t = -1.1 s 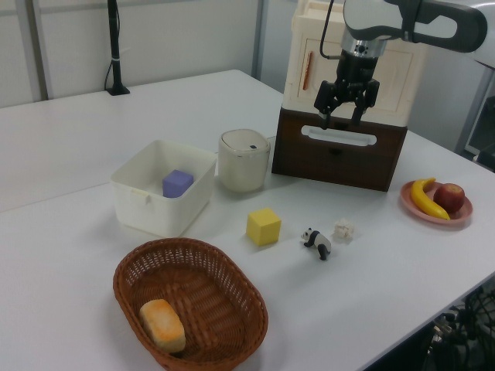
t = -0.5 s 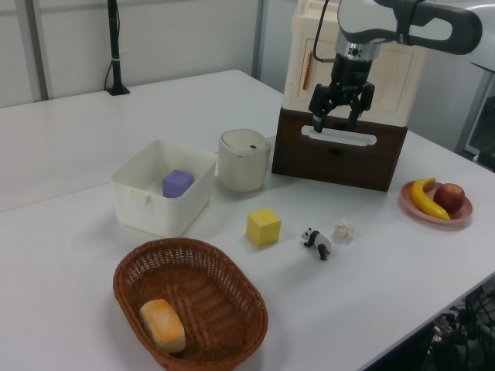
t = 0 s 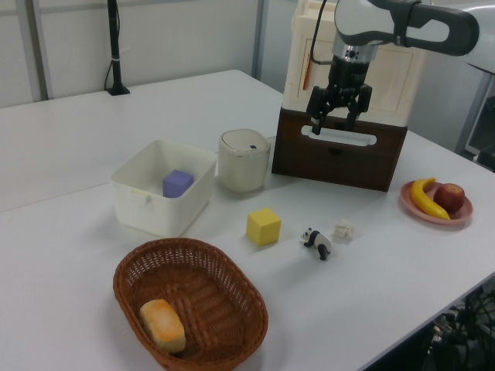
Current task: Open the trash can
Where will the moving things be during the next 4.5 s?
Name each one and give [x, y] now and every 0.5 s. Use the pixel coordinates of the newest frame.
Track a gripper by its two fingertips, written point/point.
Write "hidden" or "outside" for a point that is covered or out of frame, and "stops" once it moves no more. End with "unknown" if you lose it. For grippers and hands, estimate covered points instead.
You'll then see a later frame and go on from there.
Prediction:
cream trash can lid: [244, 140] [244, 140] [244, 140] [244, 140] [244, 140] [244, 140] [244, 140] [244, 140] [244, 140] [241, 128]
gripper: [347, 129]/[316, 133] [333, 141]/[304, 146] [312, 164]/[283, 170] [302, 183]/[273, 191] [294, 196]/[265, 206] [285, 192]/[257, 201] [262, 142]/[258, 143] [255, 133]/[250, 134] [255, 147]/[250, 148] [256, 137]/[251, 137]

